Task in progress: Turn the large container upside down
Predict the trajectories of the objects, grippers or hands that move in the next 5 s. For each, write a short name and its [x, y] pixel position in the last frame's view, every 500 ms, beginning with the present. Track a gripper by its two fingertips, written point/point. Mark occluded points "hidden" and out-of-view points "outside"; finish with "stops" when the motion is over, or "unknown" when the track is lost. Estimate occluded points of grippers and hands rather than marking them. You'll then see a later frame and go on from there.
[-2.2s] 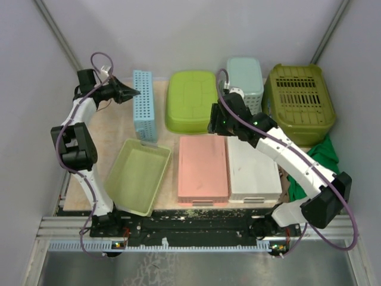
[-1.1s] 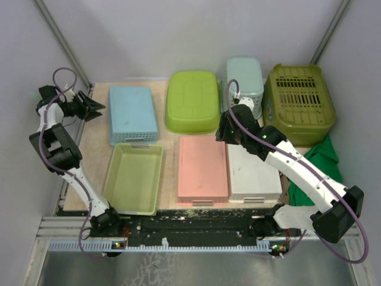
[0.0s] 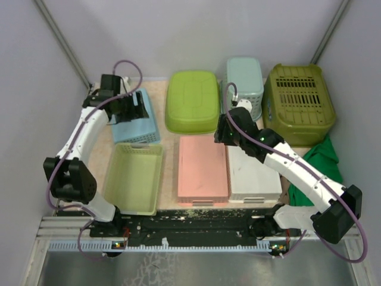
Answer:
light blue perforated basket: [134, 117] [134, 116] [132, 113] [129, 108] [128, 106] [128, 105] [129, 103] stops
pale green perforated basket: [134, 179] [134, 179] [134, 179] [133, 179] [131, 173] [129, 165] [123, 152] [137, 145] [157, 155] [150, 158] [146, 157]
robot's left gripper: [131, 120]/[147, 116] [147, 140]/[162, 137] [141, 128]/[156, 125] [131, 126]/[150, 123] [149, 172]/[164, 171] [155, 161]/[155, 161] [144, 141]/[144, 141] [152, 137]/[152, 137] [156, 142]/[156, 142] [148, 145]/[148, 145] [142, 144]/[142, 144]
robot's right gripper: [216, 135]/[229, 136] [220, 139]/[233, 140] [227, 141]/[239, 143] [226, 142]/[238, 144] [223, 142]/[235, 144] [222, 142]/[235, 144] [221, 143]/[233, 145] stops

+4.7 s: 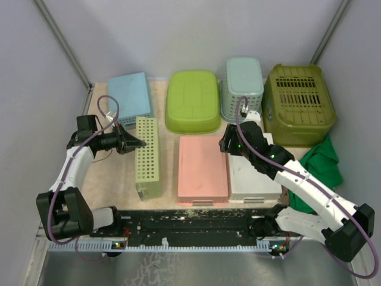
pale green perforated basket: [148, 158] [144, 157] [149, 152] [153, 152] [152, 157] [148, 155] [145, 153] [141, 154] [155, 150] [157, 151] [155, 154]
robot's left gripper: [145, 144]/[145, 144] [138, 143]/[138, 143] [139, 147]/[139, 147] [155, 141]/[155, 141] [151, 143]/[151, 143] [144, 143]/[145, 141] [135, 145]/[142, 139] [128, 142]/[135, 138] [145, 140]/[145, 140] [147, 148]/[147, 148] [137, 143]/[137, 143]
robot's right gripper: [221, 142]/[233, 143] [218, 143]/[230, 144] [215, 143]/[226, 144] [214, 143]/[226, 144] [215, 141]/[227, 142] [216, 141]/[228, 142] [216, 142]/[227, 143] [180, 149]/[191, 148] [178, 147]/[189, 147] [183, 146]/[194, 145] [184, 146]/[195, 146]

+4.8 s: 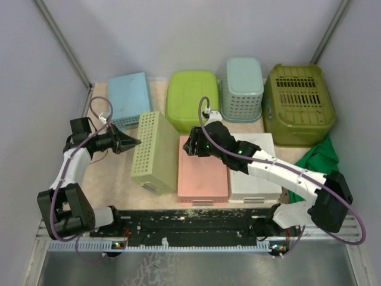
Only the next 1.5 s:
pale green perforated basket: [155, 153] [153, 157] [147, 162] [147, 162]
robot's left gripper: [140, 142]/[140, 142] [116, 156]/[128, 147] [110, 133]/[130, 127] [150, 125]/[170, 124]
robot's right gripper: [184, 146]/[195, 146] [184, 148]/[194, 147] [201, 142]/[216, 142] [266, 112]/[288, 121]

